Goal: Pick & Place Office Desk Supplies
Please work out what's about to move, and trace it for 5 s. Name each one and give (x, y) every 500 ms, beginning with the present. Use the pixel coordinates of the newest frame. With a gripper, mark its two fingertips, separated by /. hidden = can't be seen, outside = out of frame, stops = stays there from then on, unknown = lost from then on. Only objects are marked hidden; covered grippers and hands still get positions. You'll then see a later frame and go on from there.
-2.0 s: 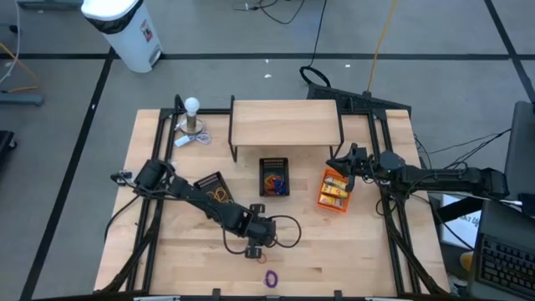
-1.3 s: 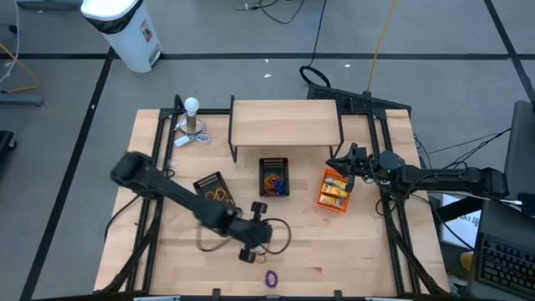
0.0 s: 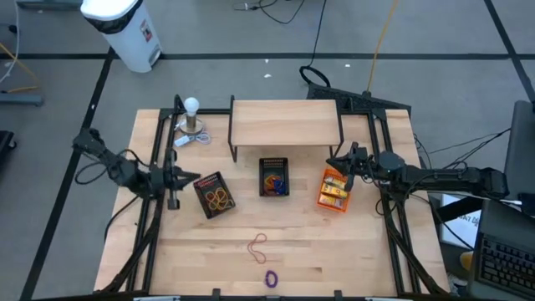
red rubber band: (206, 183) (206, 187) (207, 190) (209, 191) (211, 191) (213, 192) (216, 195) (219, 197) stops
robot's left gripper: (201, 177)/(201, 177) (199, 179)/(199, 179) (203, 184)/(203, 184) (200, 180)/(200, 180) (203, 171)/(203, 171) (215, 190)/(215, 190) (211, 192)/(211, 192) (212, 194)/(212, 194) (217, 194)/(217, 195) (216, 186)/(217, 197) (212, 182)/(212, 188)

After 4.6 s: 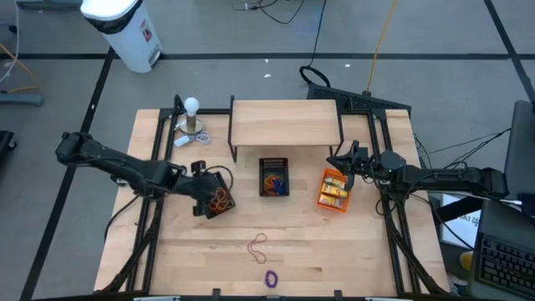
robot's left gripper: (216, 184)/(217, 196) (207, 178)/(207, 180) (201, 173)/(201, 173) (206, 179)/(206, 179) (208, 183)/(208, 183) (210, 183)/(210, 184) (210, 174)/(210, 174) (210, 171)/(210, 172) (208, 163)/(208, 164) stops
robot's right gripper: (327, 158)/(327, 158) (327, 158)/(328, 158) (327, 158)/(328, 158) (327, 158)/(327, 158) (328, 157)/(328, 157) (325, 163)/(325, 162) (316, 165)/(317, 165) (283, 204)/(283, 204) (269, 235)/(269, 234) (266, 256)/(265, 252) (274, 287)/(268, 277)

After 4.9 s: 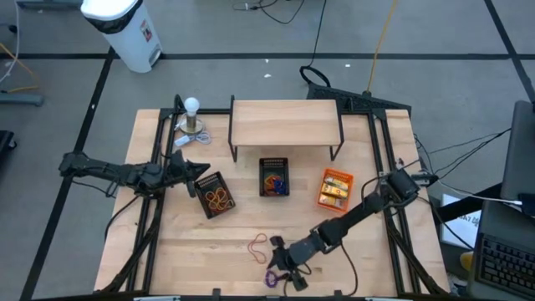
purple hair tie: (271, 278) hidden hidden hidden (295, 219) (296, 217) (297, 217) (298, 217) (293, 217) (315, 195) (333, 185)
robot's right gripper: (271, 281)/(265, 270) (264, 287)/(264, 286) (270, 252)/(270, 252) (279, 233)/(279, 233) (300, 217)/(299, 207) (296, 210)/(296, 201) (296, 214)/(295, 206) (296, 216)/(295, 209) (289, 213)/(289, 212) (309, 192)/(309, 191) (338, 179)/(338, 178)

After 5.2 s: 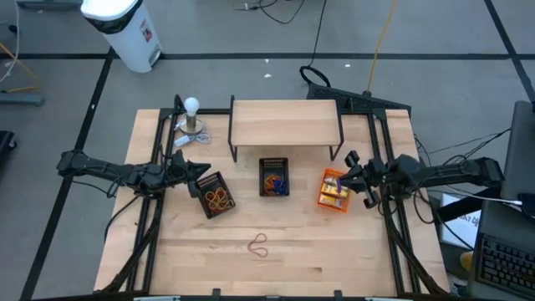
purple hair tie: (339, 185) (338, 185) (338, 185) (331, 182) (318, 180) (292, 183) (277, 180) (273, 181) (274, 185) stops
robot's right gripper: (340, 179)/(339, 178) (337, 179)/(337, 178) (337, 180)/(337, 179) (335, 178)/(335, 177) (321, 172)/(321, 171) (290, 176)/(290, 175) (275, 169)/(275, 168) (271, 175)/(272, 174) (271, 180)/(271, 175) (280, 169)/(280, 162) (337, 157)/(337, 157)

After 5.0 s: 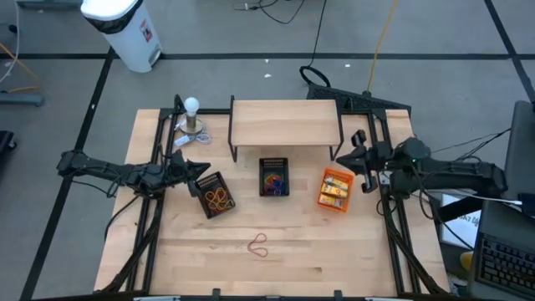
red rubber band: (258, 245) (258, 245) (258, 245) (258, 245) (258, 245) (258, 245) (258, 245) hidden hidden hidden (254, 227)
robot's left gripper: (210, 164)/(210, 165) (210, 163)/(210, 164) (210, 163)/(210, 164) (210, 163)/(210, 164) (221, 170)/(221, 170) (254, 213)/(254, 217) (258, 235)/(257, 245) (256, 237)/(254, 247) (256, 240)/(255, 249) (257, 242)/(257, 243) (253, 227)/(253, 227)
robot's right gripper: (338, 157)/(338, 157) (341, 163)/(341, 163) (338, 167)/(338, 167) (338, 168)/(338, 168) (338, 164)/(338, 164) (337, 159)/(337, 159) (336, 160)/(336, 160) (338, 161)/(338, 161) (335, 172)/(335, 171) (335, 177)/(335, 177) (336, 180)/(336, 179)

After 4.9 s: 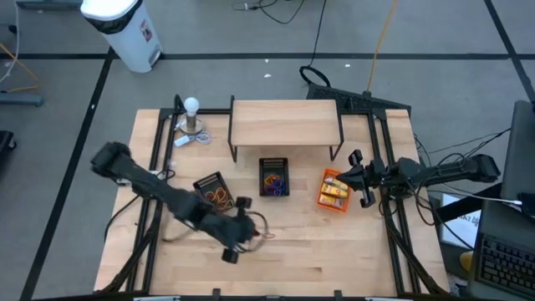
red rubber band: (262, 237) (226, 199) (204, 180) (199, 178) (201, 179) (201, 178) (212, 177) (214, 187) (216, 195) stops
robot's left gripper: (260, 235)/(260, 235) (224, 203)/(224, 203) (200, 178)/(200, 178) (190, 172)/(190, 172) (197, 177)/(197, 177) (194, 173)/(194, 173) (206, 175)/(206, 175) (213, 183)/(213, 183) (213, 190)/(213, 190) (212, 191)/(214, 194) (211, 190)/(215, 203)

